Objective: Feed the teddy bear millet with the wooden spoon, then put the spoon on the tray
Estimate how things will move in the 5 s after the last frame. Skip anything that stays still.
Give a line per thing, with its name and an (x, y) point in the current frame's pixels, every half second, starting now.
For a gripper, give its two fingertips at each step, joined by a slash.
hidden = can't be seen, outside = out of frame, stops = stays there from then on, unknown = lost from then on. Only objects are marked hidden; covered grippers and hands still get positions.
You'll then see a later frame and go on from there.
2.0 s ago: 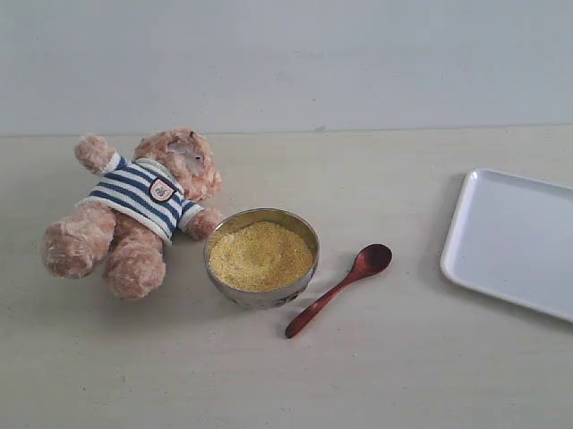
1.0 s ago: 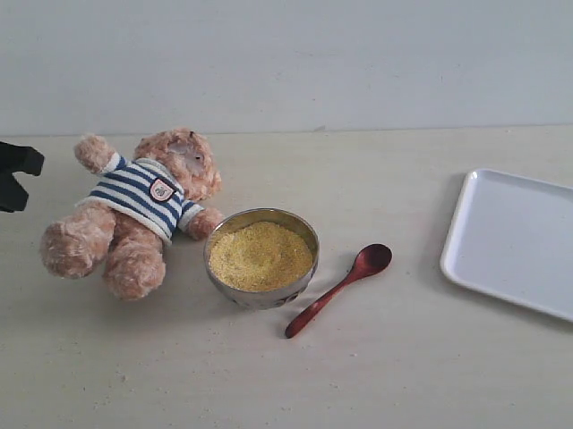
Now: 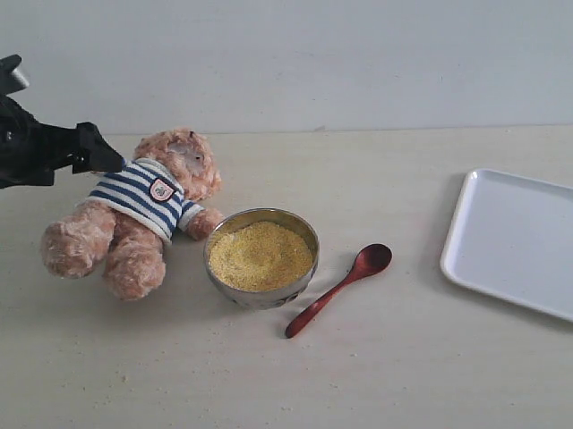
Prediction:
teddy bear in striped shirt: (134, 210) (134, 209) (130, 199) (116, 188) (100, 191) (100, 197) stops
robot's left gripper: (61, 173)/(126, 161) (87, 188)/(146, 180) (139, 199)/(164, 192) (120, 127)/(139, 116) (112, 187)/(131, 176) (111, 182)/(130, 172) (104, 178)/(125, 169) stops
robot's right gripper: outside outside outside outside outside outside outside (503, 186)/(504, 187) (350, 250)/(369, 252) (323, 272)/(388, 279) (321, 278)/(383, 284)

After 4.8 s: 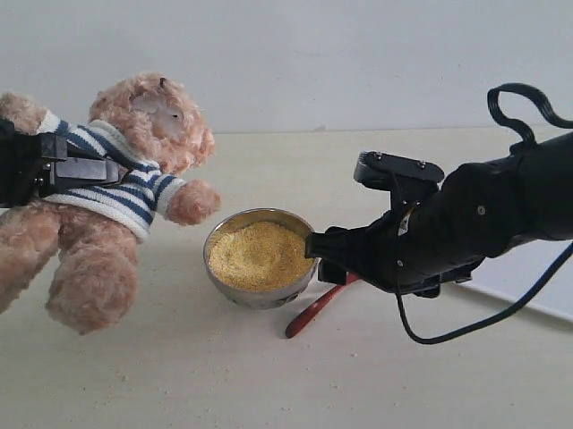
dark red wooden spoon: (345, 285) (345, 285) (345, 285) (345, 285) (345, 287) (358, 293) (380, 302) (384, 304) stops
robot's right gripper: (320, 274)/(383, 283) (330, 274)/(392, 270) (336, 268)/(399, 266) (315, 275)/(377, 278) (321, 291)/(382, 294) (341, 314)/(404, 307) (377, 323)/(438, 300) (379, 276)/(445, 253) (362, 325)/(425, 309) (380, 339)/(428, 325) (374, 347)/(420, 334)

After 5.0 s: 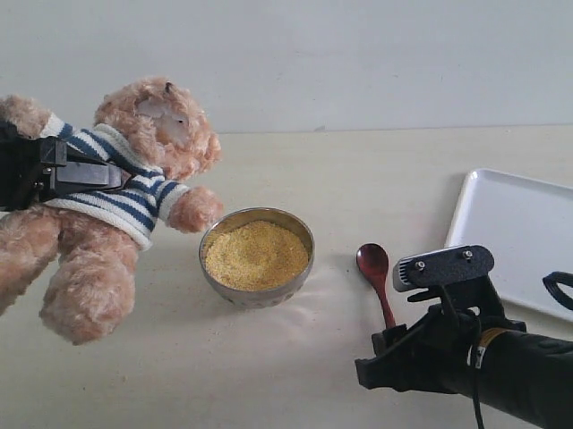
teddy bear in striped shirt: (99, 202) (99, 202) (100, 203) (100, 203) (100, 203) (100, 203) (99, 201) (92, 195) (84, 190) stops
dark red wooden spoon: (384, 304) (386, 304) (386, 304) (385, 304) (384, 304) (379, 271) (378, 223) (377, 163) (307, 214) (304, 231) (300, 225)
robot's left gripper: (108, 184)/(128, 176) (108, 184)/(128, 176) (110, 184)/(130, 176) (110, 184)/(131, 176) (110, 185)/(130, 177) (110, 185)/(130, 177) (110, 185)/(130, 177) (89, 180)/(112, 170) (78, 178)/(103, 168) stops
robot's right gripper: (374, 347)/(420, 334) (376, 356)/(420, 335) (375, 353)/(419, 331) (374, 343)/(418, 322) (351, 327)/(397, 314) (376, 337)/(388, 333) (367, 223)/(377, 213) (386, 164)/(389, 150) (325, 220)/(325, 206) (328, 239)/(326, 225) (325, 250)/(324, 235)

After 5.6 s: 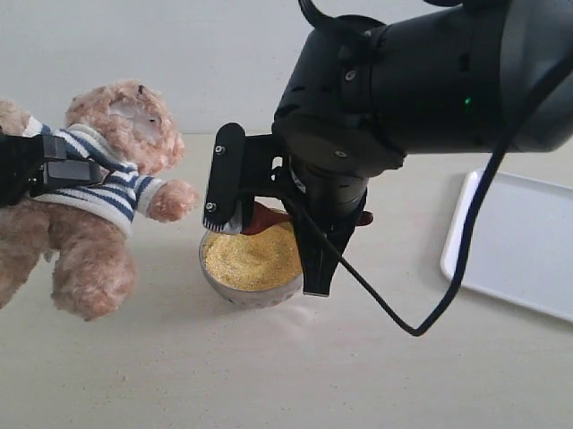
teddy bear in striped shirt: (86, 196) (88, 198) (88, 198) (88, 198) (88, 198) (88, 198) (88, 200) (96, 211) (107, 228) (113, 240) (115, 242)
dark red wooden spoon: (296, 217) (308, 222) (304, 248) (298, 253) (296, 251) (309, 258) (305, 240) (295, 210) (274, 172) (217, 134) (229, 138)
robot's left gripper: (83, 181)/(107, 171) (86, 182)/(110, 173) (86, 182)/(110, 173) (86, 182)/(110, 173) (86, 182)/(110, 173) (86, 182)/(110, 173) (86, 182)/(110, 173) (116, 216)/(137, 207) (119, 219)/(138, 208) (133, 225)/(150, 212) (139, 223)/(154, 210)
robot's right gripper: (318, 228)/(319, 213) (327, 233)/(331, 219) (324, 258)/(327, 244) (317, 266)/(320, 253) (317, 265)/(320, 251) (331, 273)/(335, 259) (320, 245)/(324, 231) (332, 253)/(336, 239) (301, 189)/(306, 174) (241, 137)/(248, 123) (261, 157)/(266, 143)

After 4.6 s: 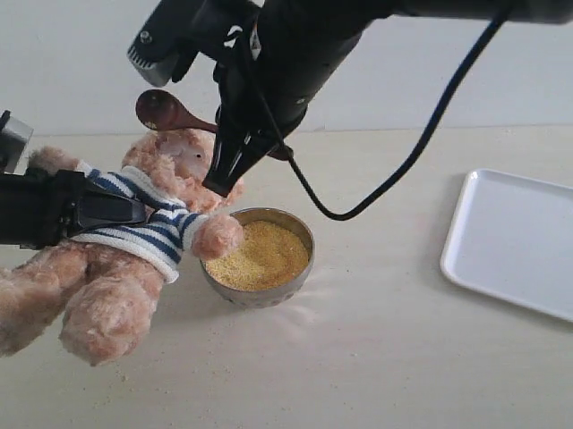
teddy bear in striped shirt: (115, 242) (115, 242) (115, 242) (95, 206) (90, 202) (91, 205) (91, 208) stops
dark red wooden spoon: (206, 127) (235, 141) (237, 131) (320, 131) (307, 228) (301, 228) (295, 228) (290, 224) (289, 224) (288, 228) (280, 233)
robot's left gripper: (136, 224)/(152, 211) (139, 223)/(154, 210) (141, 222)/(156, 209) (110, 201)/(124, 185) (97, 196)/(110, 179) (98, 204)/(111, 186) stops
robot's right gripper: (234, 145)/(241, 132) (265, 158)/(270, 144) (260, 142)/(261, 127) (344, 145)/(349, 132) (334, 233)/(334, 219) (327, 246)/(327, 233) (332, 254)/(332, 240) (316, 232)/(317, 218) (310, 234)/(311, 220) (313, 239)/(316, 226) (307, 238)/(310, 225)

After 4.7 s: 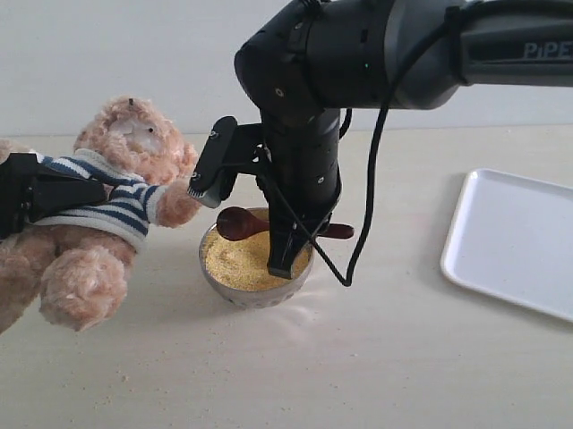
teddy bear in striped shirt: (91, 213) (91, 213) (91, 213) (91, 213) (91, 213) (91, 213) (91, 213) (92, 216) (93, 221) (94, 227) (95, 230)
dark red wooden spoon: (279, 227) (280, 236) (280, 245) (276, 254) (274, 260) (277, 256) (290, 240) (293, 211) (256, 183) (207, 156) (185, 137)
robot's left gripper: (99, 206)/(112, 190) (99, 206)/(112, 190) (99, 206)/(112, 190) (99, 206)/(112, 190) (99, 206)/(112, 190) (99, 206)/(112, 190) (99, 207)/(112, 190) (99, 207)/(112, 191) (105, 226)/(118, 209) (109, 223)/(121, 206) (111, 222)/(122, 204)
robot's right gripper: (302, 239)/(306, 227) (312, 247)/(315, 235) (304, 258)/(308, 245) (296, 270)/(299, 258) (299, 273)/(303, 260) (301, 273)/(305, 260) (316, 251)/(321, 239) (319, 226)/(324, 215) (265, 154)/(272, 143) (214, 143)/(222, 134) (219, 155)/(224, 143)

